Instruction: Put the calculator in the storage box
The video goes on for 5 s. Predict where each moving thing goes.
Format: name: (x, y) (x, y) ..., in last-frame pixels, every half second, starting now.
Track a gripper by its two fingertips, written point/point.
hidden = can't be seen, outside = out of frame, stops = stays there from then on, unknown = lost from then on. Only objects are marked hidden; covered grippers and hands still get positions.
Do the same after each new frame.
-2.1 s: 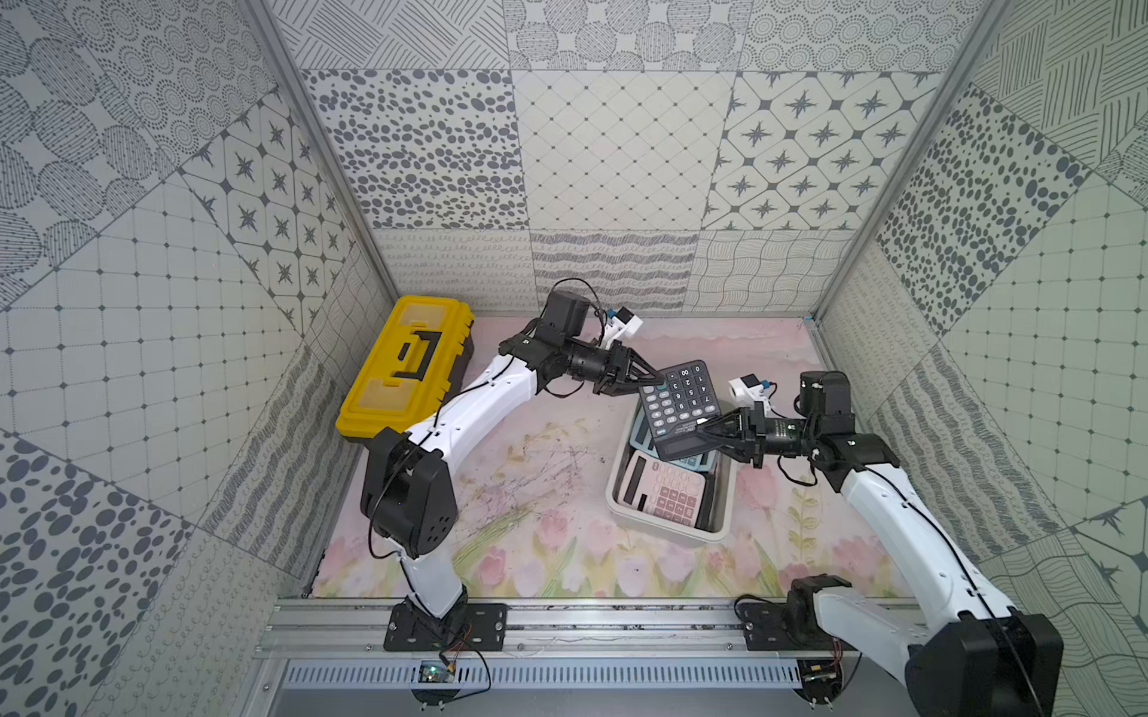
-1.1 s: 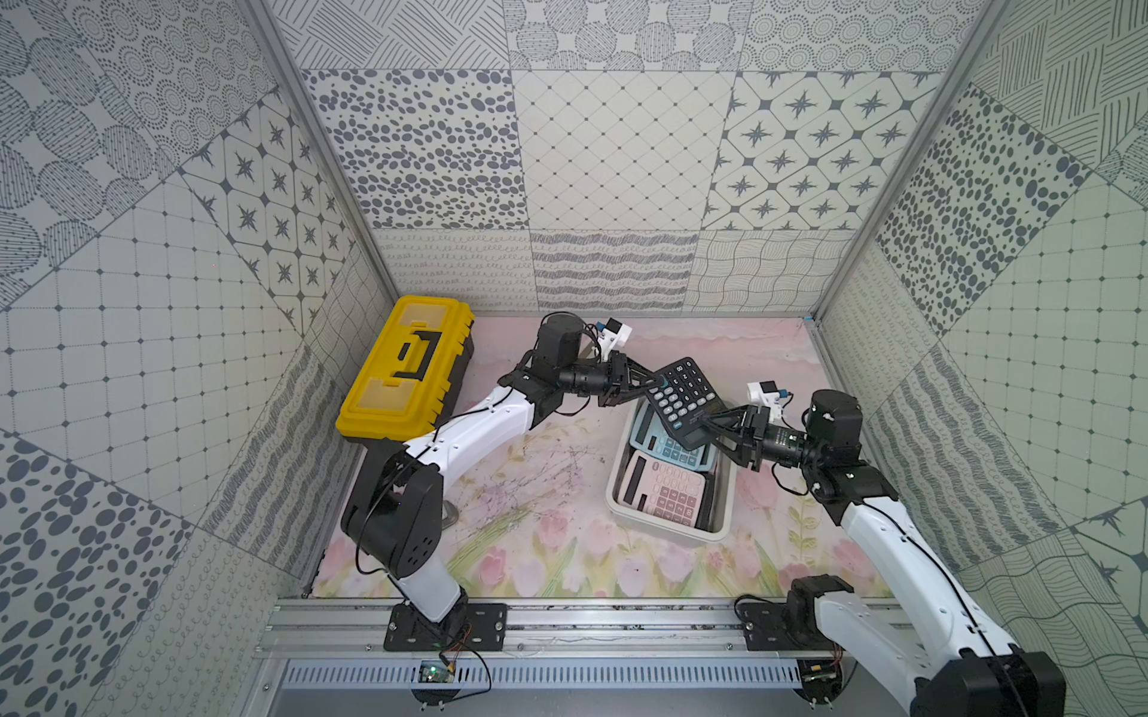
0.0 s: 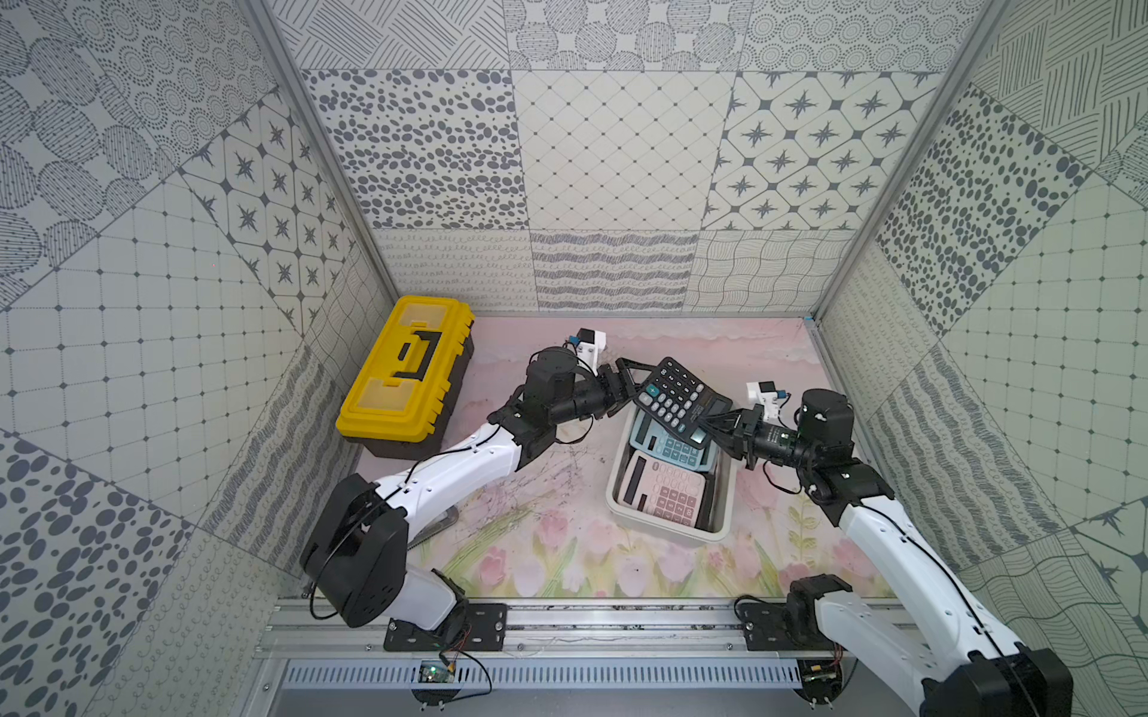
black calculator: (682, 400) (677, 421) (674, 429) stops
pink calculator: (605, 366) (605, 366) (605, 366) (605, 366) (605, 366) (605, 366) (605, 366) (606, 366) (606, 366) (610, 364) (590, 342)
robot's left gripper: (641, 387)/(659, 371) (596, 384)/(625, 366) (577, 393)/(607, 373) (574, 394)/(604, 374) (570, 386)/(601, 365) (565, 354)/(593, 339) (570, 349)/(591, 340) (575, 365)/(589, 359) (573, 378)/(583, 373) (581, 365)/(584, 364) (561, 346)/(565, 345)
robot's right gripper: (698, 420)/(699, 425) (698, 434)/(702, 438) (692, 435)/(697, 438) (689, 430)/(700, 438) (709, 414)/(726, 427) (712, 401)/(742, 424) (712, 407)/(741, 428) (707, 409)/(734, 431) (704, 408)/(731, 430) (704, 411)/(729, 434) (705, 400)/(728, 425)

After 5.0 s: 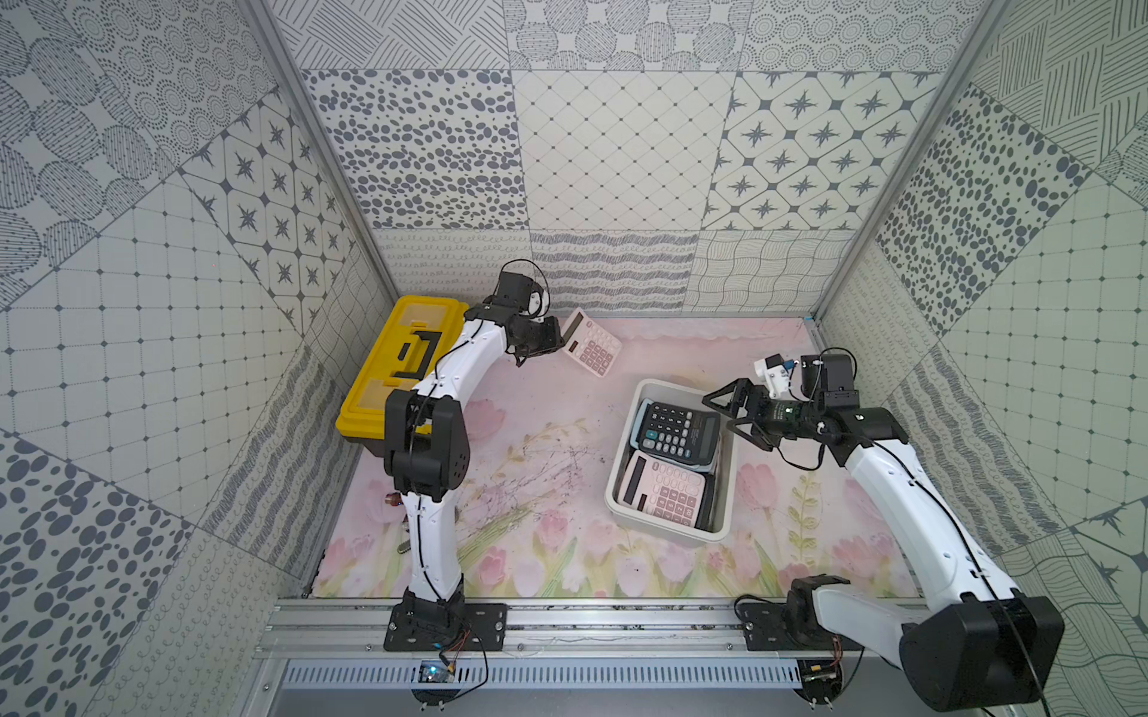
pink calculator: (590, 342) (574, 333) (618, 374) (647, 413) (656, 436) (653, 442) (654, 440) (660, 432) (670, 427) (682, 434) (691, 446)
robot's left gripper: (561, 346)/(565, 345) (538, 338)/(542, 338) (584, 366)/(587, 368) (607, 394)/(610, 396) (614, 407)/(617, 409) (614, 410)/(617, 412) (610, 405)/(613, 408) (580, 377)/(610, 391) (549, 382)/(585, 381) (543, 399)/(579, 388) (545, 404)/(579, 388)
robot's right gripper: (705, 400)/(728, 425) (693, 364)/(714, 377) (679, 357)/(698, 350) (655, 369)/(668, 356) (637, 398)/(645, 386) (639, 398)/(643, 391) (638, 398)/(639, 396) (651, 391)/(653, 389) (680, 387)/(684, 385) (714, 399)/(719, 400) (727, 423)/(731, 426)

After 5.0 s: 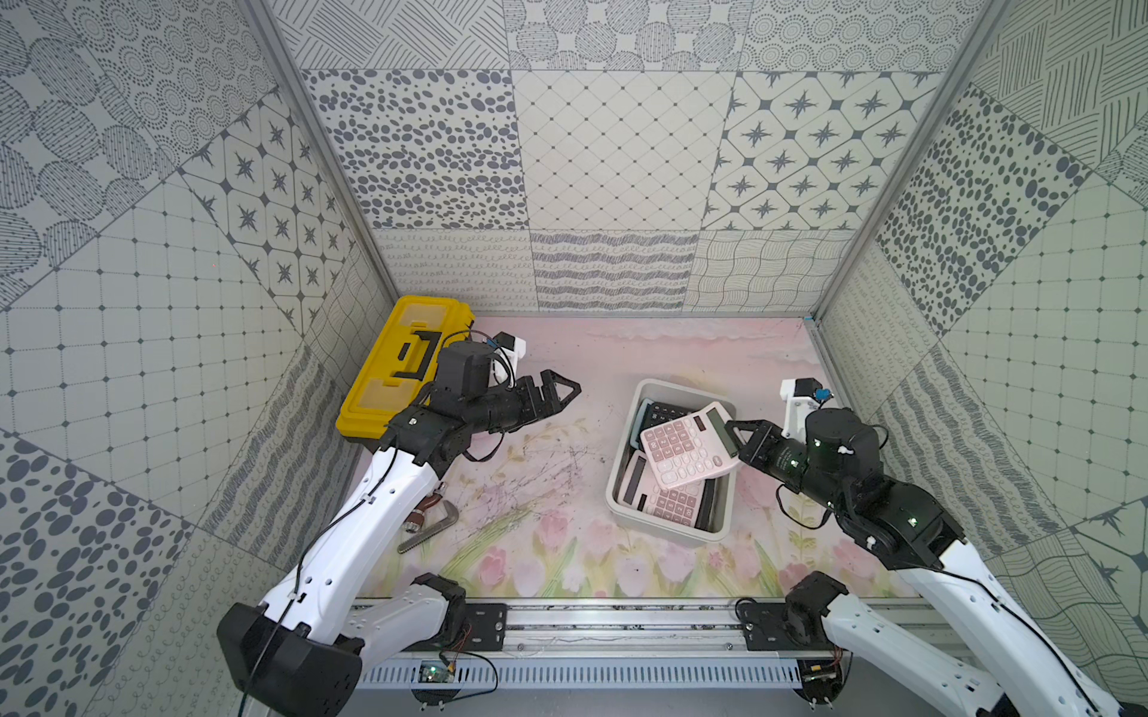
black calculator: (678, 432) (679, 431) (680, 430) (681, 429) (681, 429) (680, 430) (680, 430) (669, 428) (648, 428) (633, 428) (633, 428)
pink calculator: (691, 446) (682, 462) (672, 472) (668, 476) (671, 483) (671, 488) (671, 488) (663, 486) (647, 487) (635, 488) (635, 488)
white storage box: (673, 459) (673, 459) (673, 459) (673, 459) (673, 459) (673, 459) (673, 459) (666, 458) (648, 457) (635, 457) (635, 457)
pink calculator: (664, 489) (664, 489) (664, 489) (664, 489) (664, 489) (664, 489) (664, 489) (657, 489) (641, 490) (630, 491) (630, 491)
light blue calculator: (673, 439) (673, 439) (673, 439) (673, 438) (674, 436) (673, 436) (673, 436) (663, 433) (642, 433) (628, 434) (628, 434)
robot's left gripper: (545, 404)/(579, 388) (548, 402)/(580, 385) (555, 405)/(588, 388) (559, 404)/(592, 388) (563, 403)/(595, 386) (579, 404)/(612, 389) (595, 424)/(631, 412) (584, 440)/(620, 429) (576, 442)/(613, 431) (552, 434)/(591, 422) (517, 420)/(561, 410)
robot's right gripper: (727, 423)/(731, 426) (713, 447)/(718, 450) (708, 460)/(712, 463) (707, 461)/(711, 466) (701, 453)/(713, 466) (704, 437)/(726, 453) (721, 438)/(756, 462) (693, 431)/(722, 452) (664, 430)/(691, 447) (671, 427)/(702, 439) (723, 406)/(766, 411)

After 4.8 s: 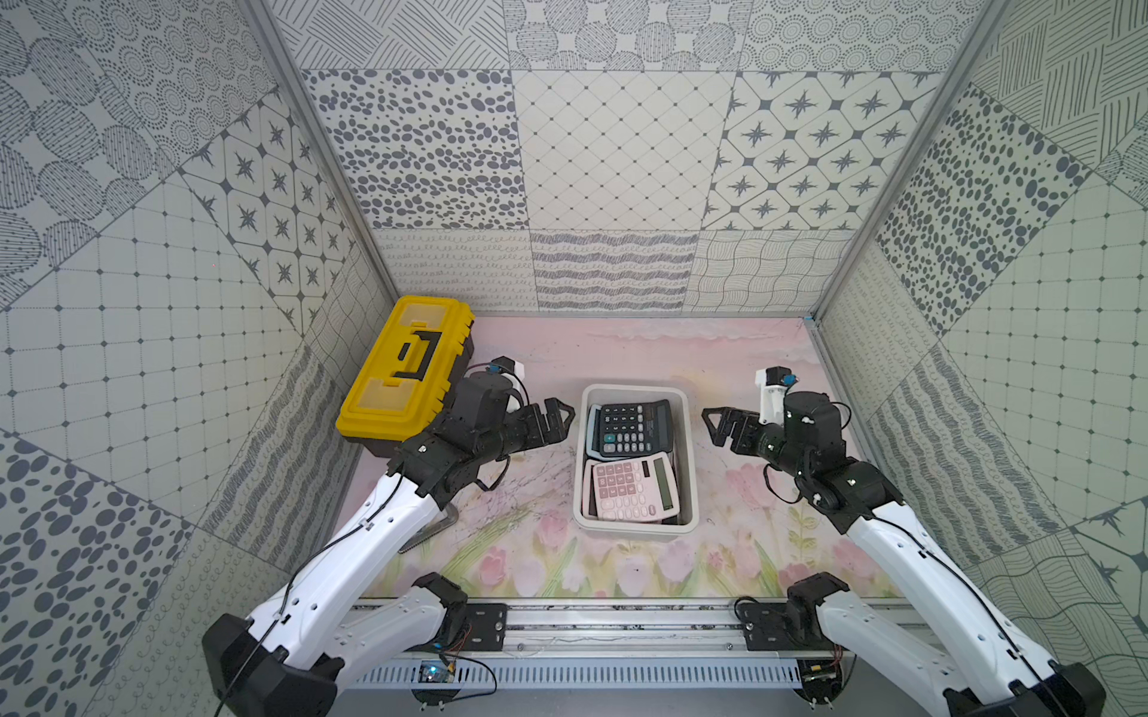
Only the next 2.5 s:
robot's left gripper: (531, 422)/(572, 412) (495, 418)/(539, 407) (463, 425)/(508, 416) stops
robot's right gripper: (704, 412)/(741, 419) (760, 408)/(803, 420) (778, 422)/(818, 439) (778, 414)/(819, 428) (750, 404)/(792, 409) (733, 404)/(773, 405)

